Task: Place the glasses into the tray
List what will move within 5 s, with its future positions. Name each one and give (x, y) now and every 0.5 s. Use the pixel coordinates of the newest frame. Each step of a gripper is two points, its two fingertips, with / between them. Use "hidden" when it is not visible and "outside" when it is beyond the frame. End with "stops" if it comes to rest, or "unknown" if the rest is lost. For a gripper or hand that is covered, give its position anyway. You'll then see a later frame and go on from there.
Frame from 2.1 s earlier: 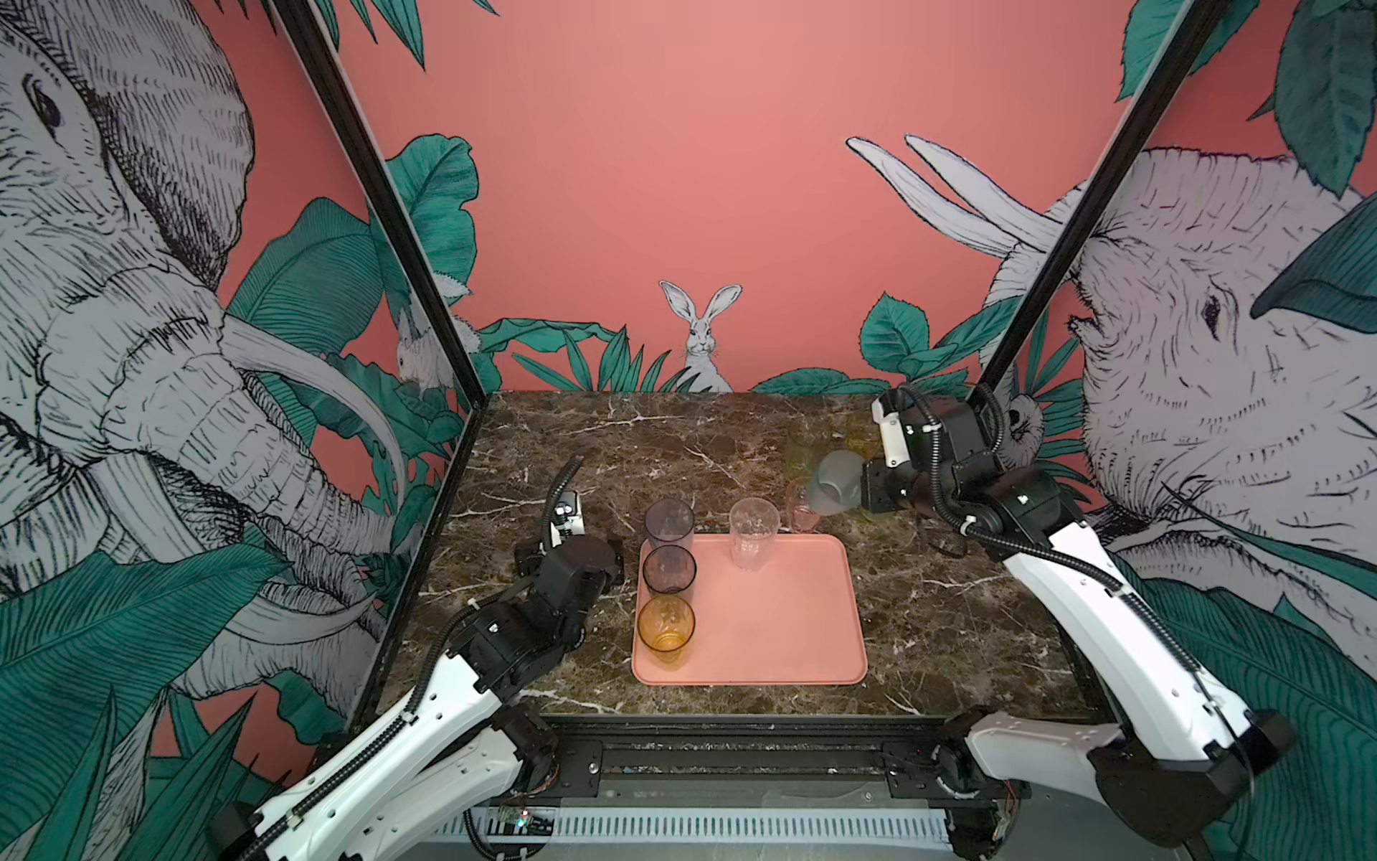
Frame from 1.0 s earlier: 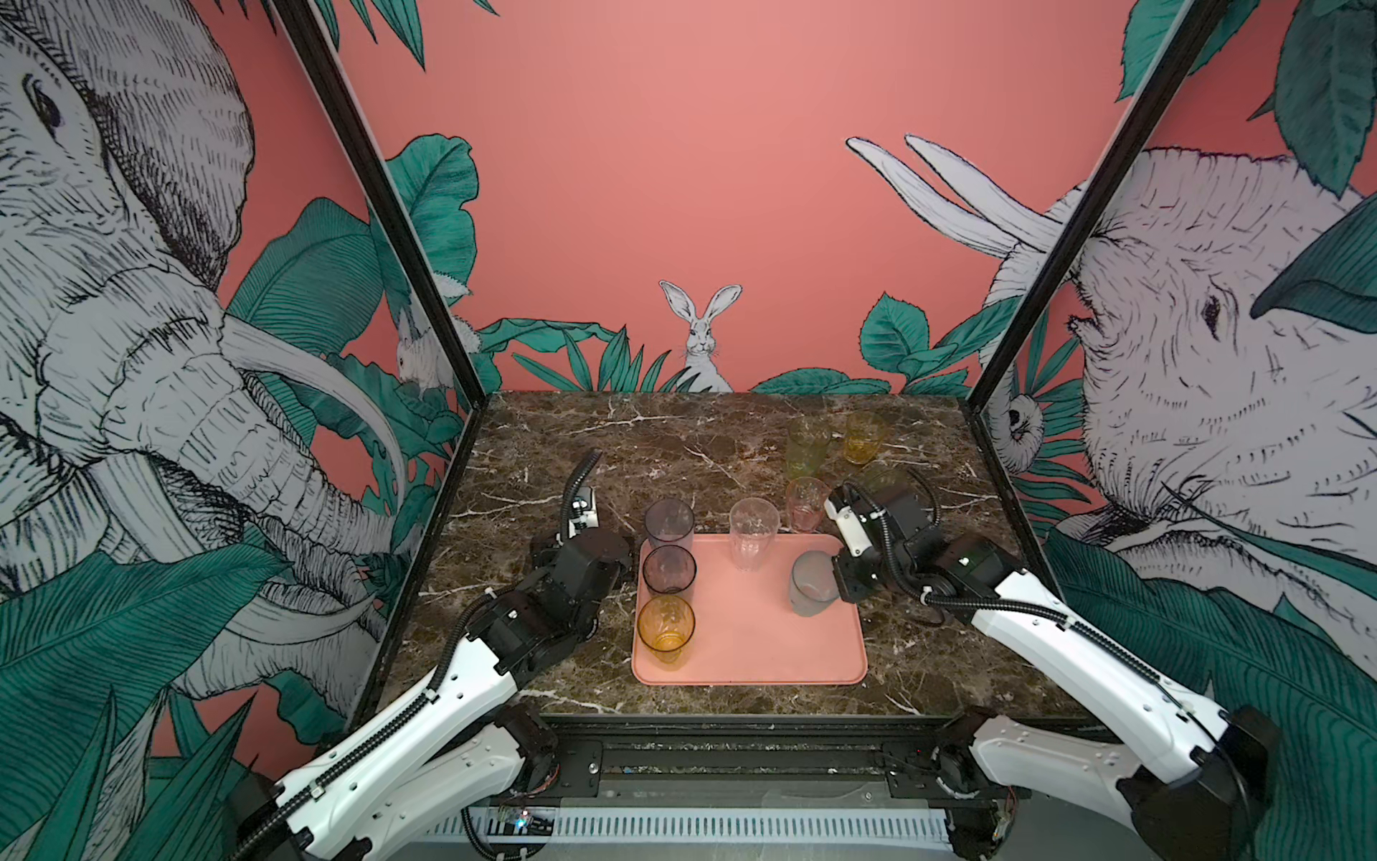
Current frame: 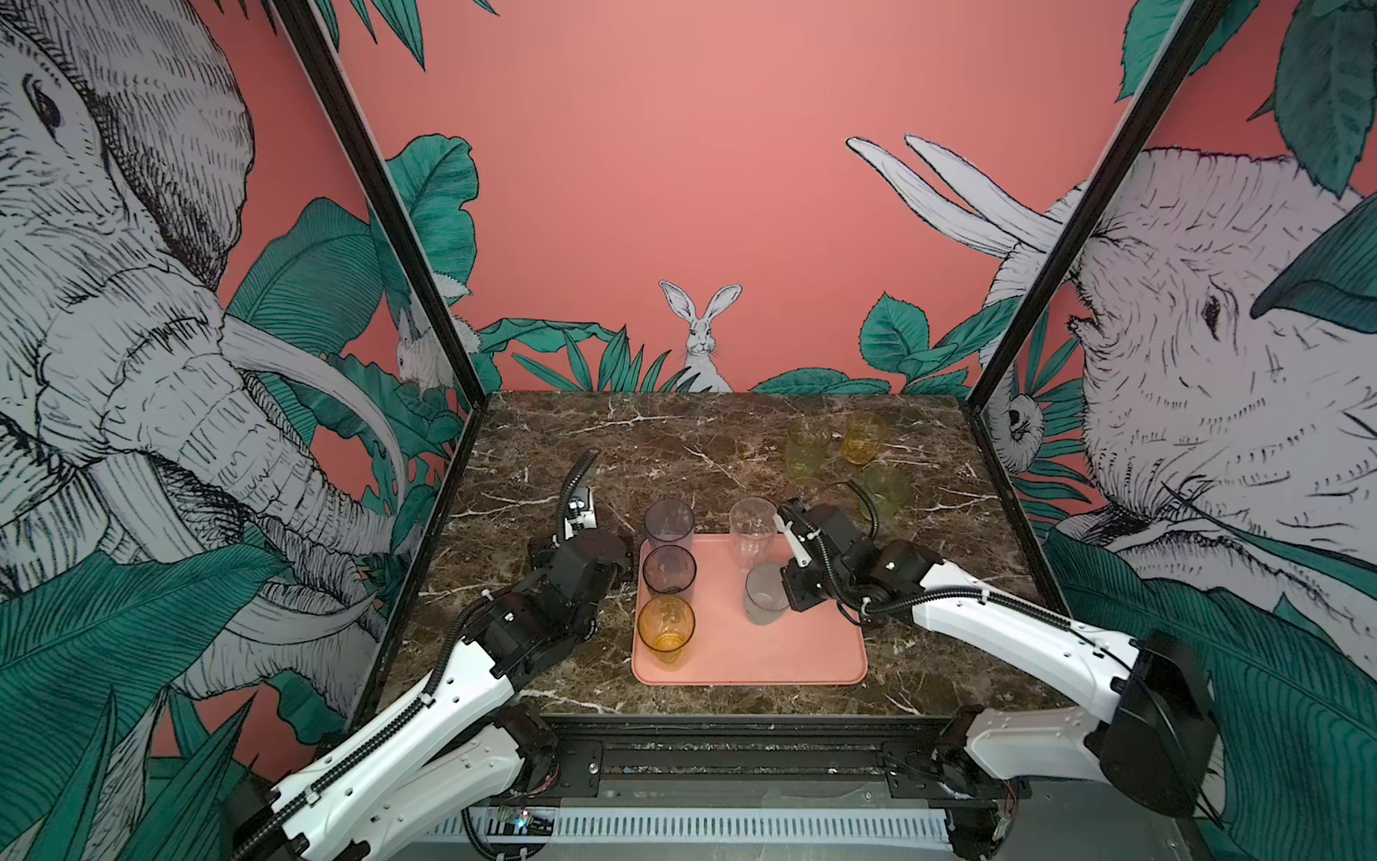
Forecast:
robot's right gripper: (787, 576)/(788, 575) (782, 573)/(783, 573) (776, 569)/(777, 569) (771, 571)/(779, 568) (765, 556)/(784, 548) (780, 486)/(810, 476) (807, 426)/(845, 421) (825, 410)/(864, 412) (821, 415)/(859, 420) (812, 429)/(848, 434) (810, 431)/(840, 437)

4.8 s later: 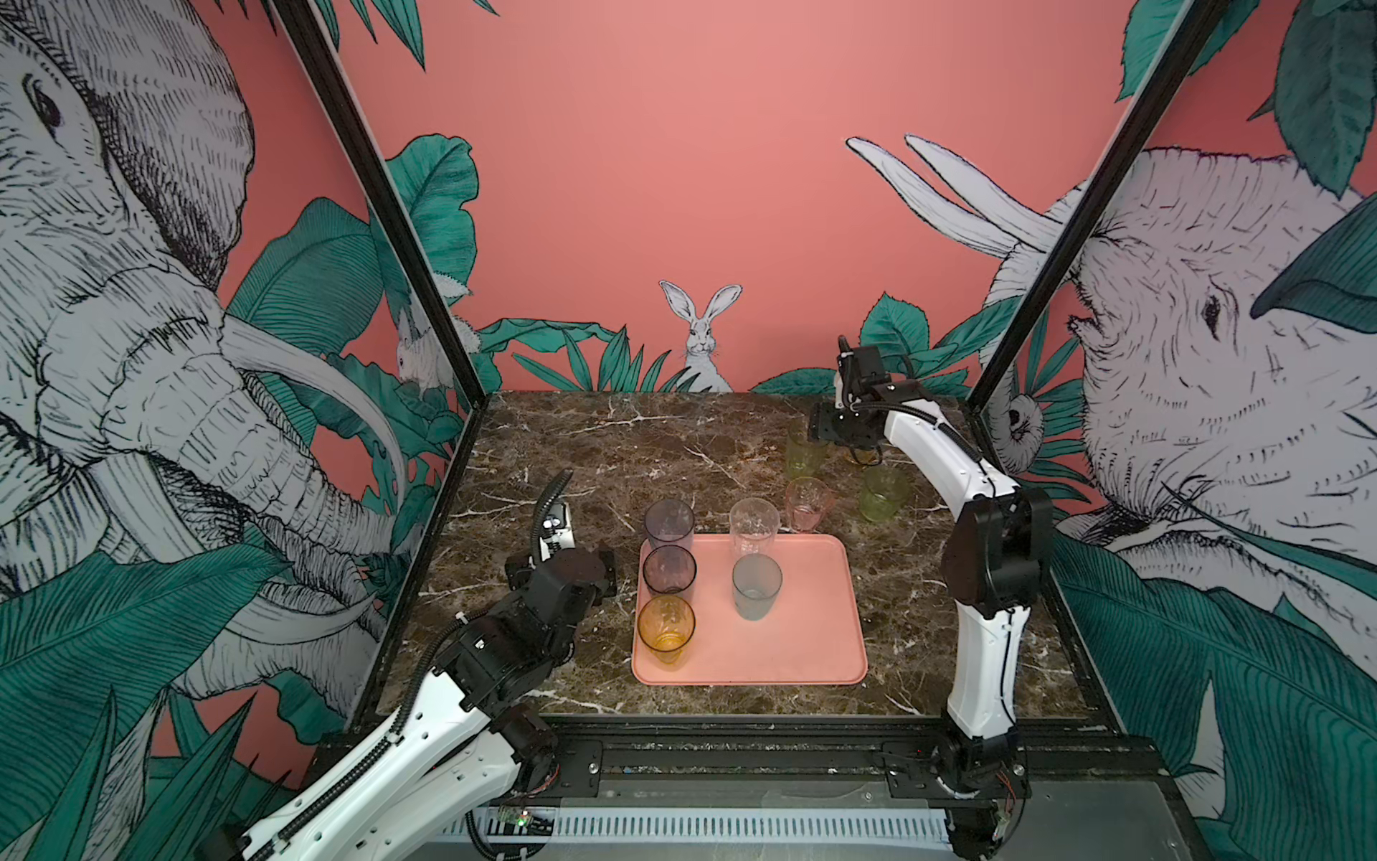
tall yellow-green glass: (803, 456) (803, 456) (800, 456) (798, 450) (808, 427) (820, 428) (833, 460) (838, 508) (834, 561) (830, 614) (792, 641)
robot's right gripper: (810, 431)/(845, 437) (809, 437)/(836, 442) (816, 437)/(826, 439) (823, 431)/(824, 431) (828, 422)/(830, 423) (856, 400)/(858, 400) (865, 448)/(867, 449) (874, 497)/(875, 497) (880, 561)/(883, 561) (872, 605)/(874, 605) (812, 619)/(814, 618)

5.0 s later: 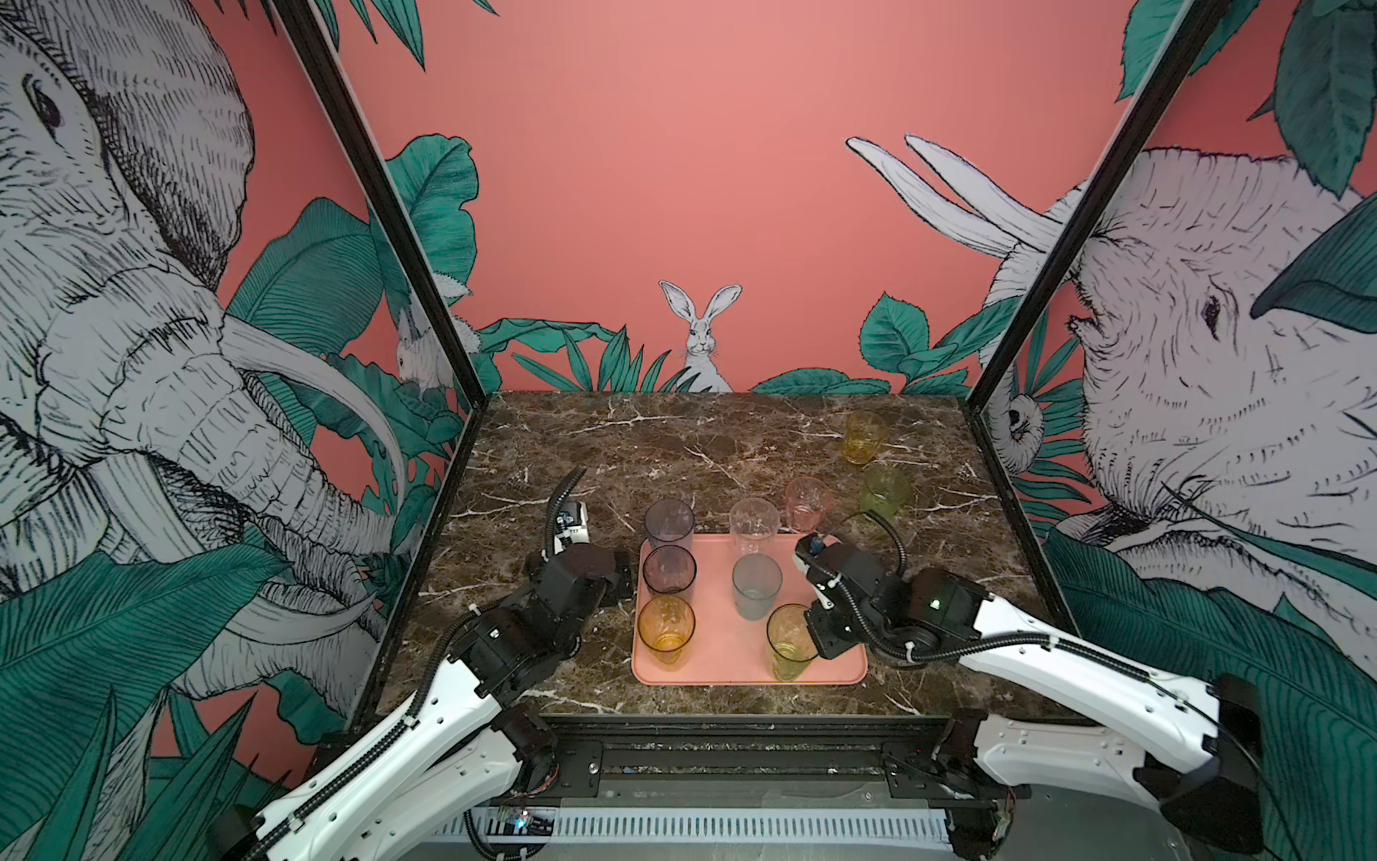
tall yellow-green glass: (792, 641) (751, 641) (755, 633) stops
robot's left gripper: (563, 552)/(622, 548) (560, 550)/(619, 546) (559, 552)/(619, 548) (556, 555)/(617, 551) (555, 557)/(615, 553) (545, 555)/(607, 550) (540, 545)/(603, 539) (543, 533)/(606, 527) (551, 524)/(613, 523) (566, 491)/(629, 503) (566, 476)/(628, 493)
robot's right gripper: (812, 619)/(814, 618) (771, 619)/(773, 618) (777, 614)/(778, 613) (771, 616)/(785, 609) (768, 614)/(794, 600) (773, 577)/(810, 558) (791, 507)/(831, 490) (809, 465)/(850, 453) (812, 478)/(850, 475) (812, 490)/(847, 491) (809, 498)/(841, 500)

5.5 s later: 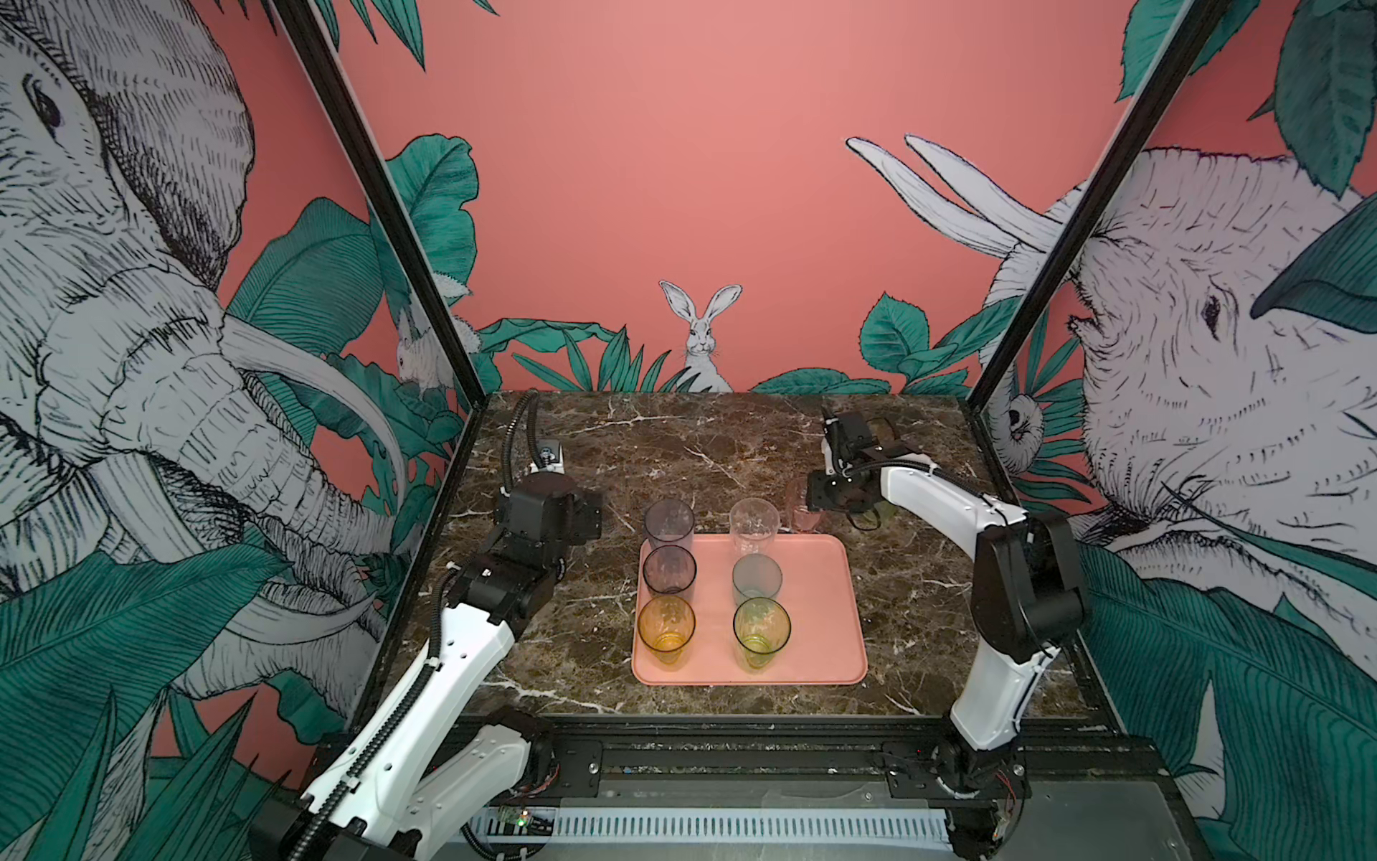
short pink glass: (807, 504) (806, 504) (802, 505) (802, 504) (813, 497) (825, 500) (828, 522) (824, 537) (820, 540) stops
robot's right gripper: (808, 500)/(834, 503) (812, 499)/(829, 501) (816, 500)/(823, 501) (820, 501)/(822, 501) (835, 489)/(837, 490) (853, 489)/(855, 490) (857, 521)/(859, 521) (848, 533)/(850, 533) (842, 539)/(845, 539) stops

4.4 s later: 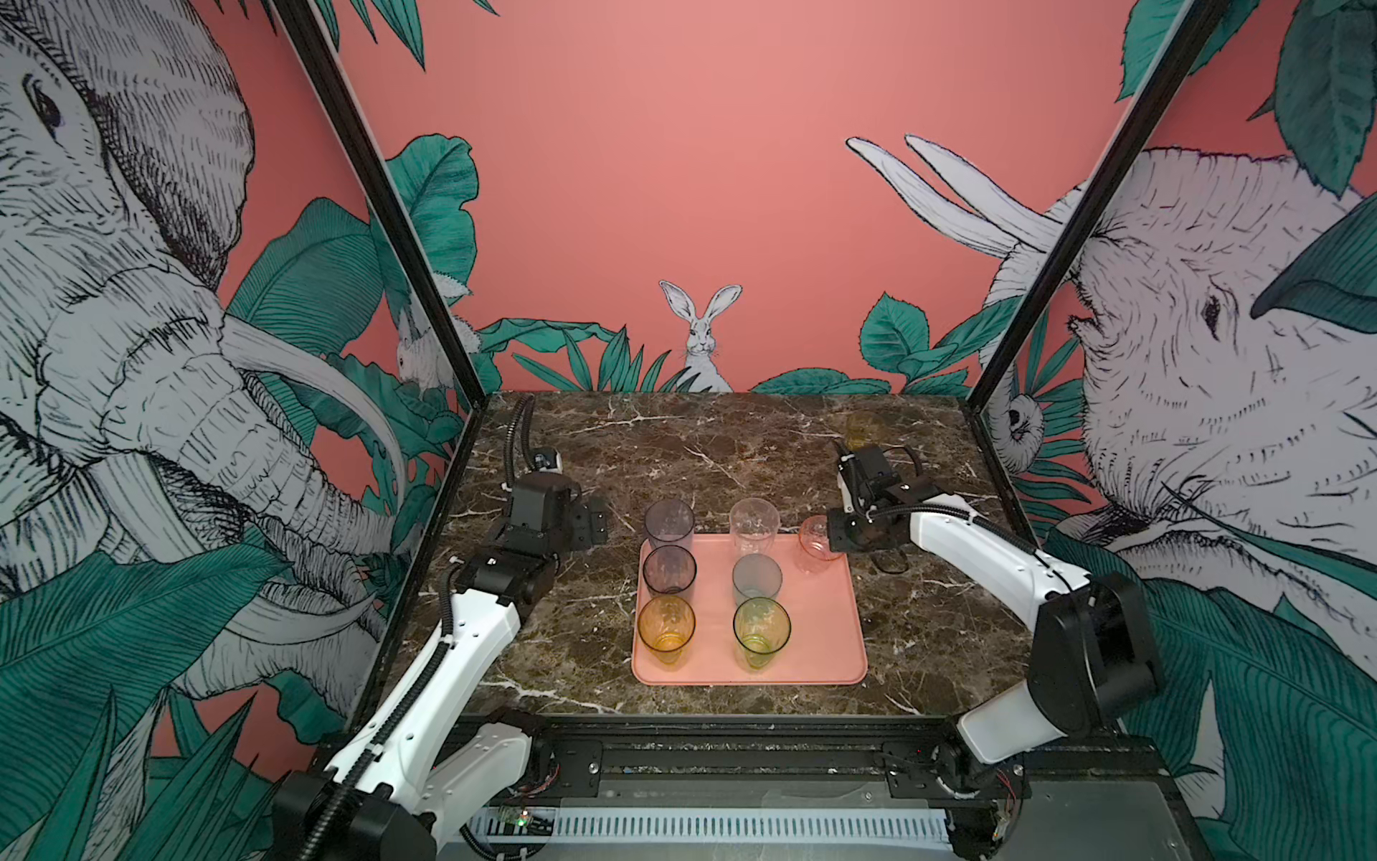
robot's right gripper: (840, 540)/(842, 540) (838, 542)/(840, 542) (830, 542)/(848, 542) (826, 536)/(850, 536) (831, 508)/(856, 508) (840, 476)/(874, 476) (871, 434)/(910, 441) (887, 410)/(922, 423) (879, 421)/(910, 434) (876, 424)/(903, 436) (875, 435)/(892, 443)

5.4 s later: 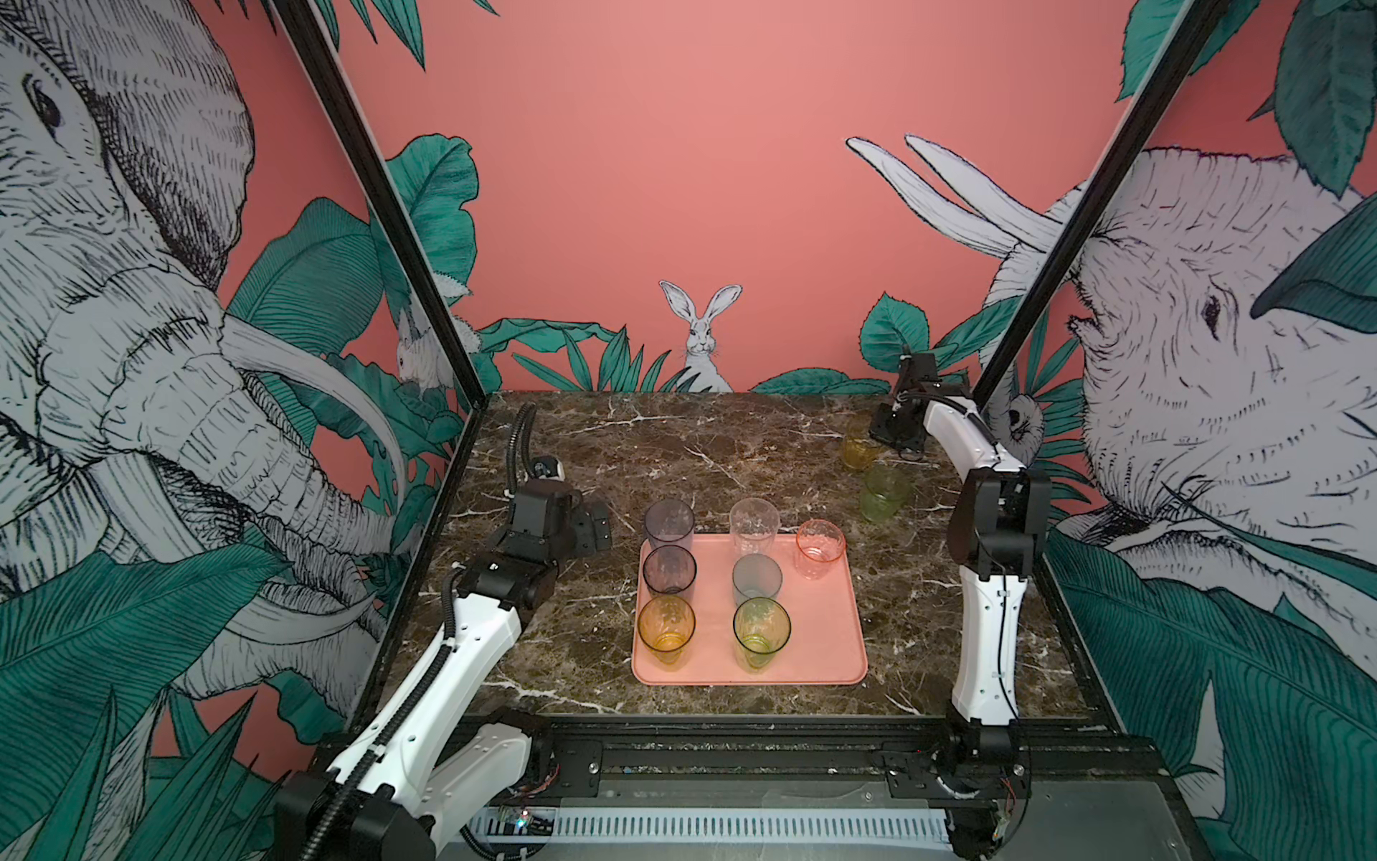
short amber glass: (858, 446) (856, 439) (869, 408) (877, 408) (867, 446) (857, 484) (842, 533) (835, 570) (829, 587) (820, 590) (818, 590)
robot's left gripper: (542, 522)/(600, 514) (542, 522)/(600, 514) (542, 521)/(600, 513) (534, 528)/(594, 519) (528, 551)/(589, 540) (527, 564)/(587, 552) (529, 565)/(588, 552) stops
robot's right gripper: (880, 438)/(884, 440) (879, 437)/(881, 438) (891, 406)/(893, 407) (905, 403)/(907, 404) (910, 440)/(913, 441) (886, 480)/(888, 480) (867, 528)/(870, 528) (859, 566)/(862, 566) (853, 583)/(855, 583) (843, 585)/(846, 585) (842, 584)/(844, 584)

